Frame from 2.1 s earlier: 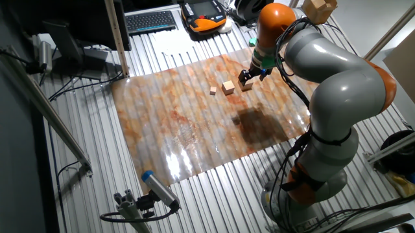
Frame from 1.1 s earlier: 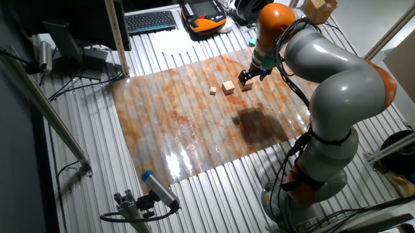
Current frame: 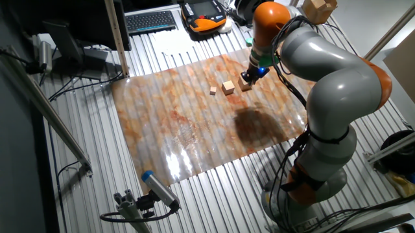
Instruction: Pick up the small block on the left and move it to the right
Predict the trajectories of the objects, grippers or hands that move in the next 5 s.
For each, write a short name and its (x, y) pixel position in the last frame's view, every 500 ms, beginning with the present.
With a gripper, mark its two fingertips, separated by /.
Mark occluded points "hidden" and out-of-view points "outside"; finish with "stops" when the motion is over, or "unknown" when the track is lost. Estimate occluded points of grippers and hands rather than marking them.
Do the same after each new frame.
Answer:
gripper: (249, 84)/(251, 83) (250, 83)/(250, 83) (251, 83)/(251, 83) (251, 80)/(251, 80) (253, 70)/(253, 70) (247, 71)/(249, 70) (245, 74)/(246, 73) (243, 76)/(245, 75) (243, 76)/(245, 75) (243, 75)/(245, 75) (240, 74)/(247, 73)

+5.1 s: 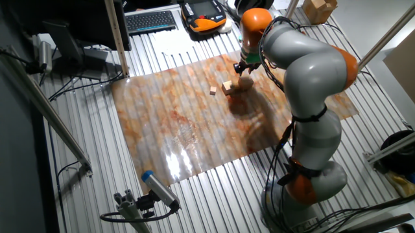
large wooden block: (245, 83) (245, 82) (245, 82) (246, 82) (246, 82) (245, 82) (242, 80) (237, 78) (231, 82) stops
gripper: (240, 74)/(247, 73) (236, 74)/(248, 72) (237, 78)/(249, 75) (238, 79)/(250, 77) (237, 80)/(249, 78) (238, 80)/(248, 78) (238, 79)/(247, 77) (232, 77)/(242, 76) (225, 80)/(235, 80) stops

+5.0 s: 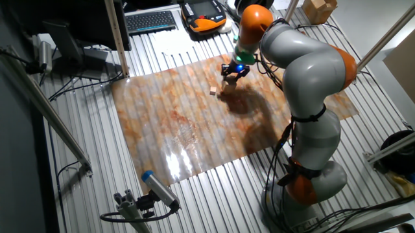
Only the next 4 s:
large wooden block: (231, 81) (222, 82) (214, 87) (209, 91) (206, 94) stops
gripper: (224, 79)/(234, 80) (215, 80)/(226, 82) (207, 84)/(217, 87) (203, 89)/(213, 92) (201, 90)/(211, 94) stops

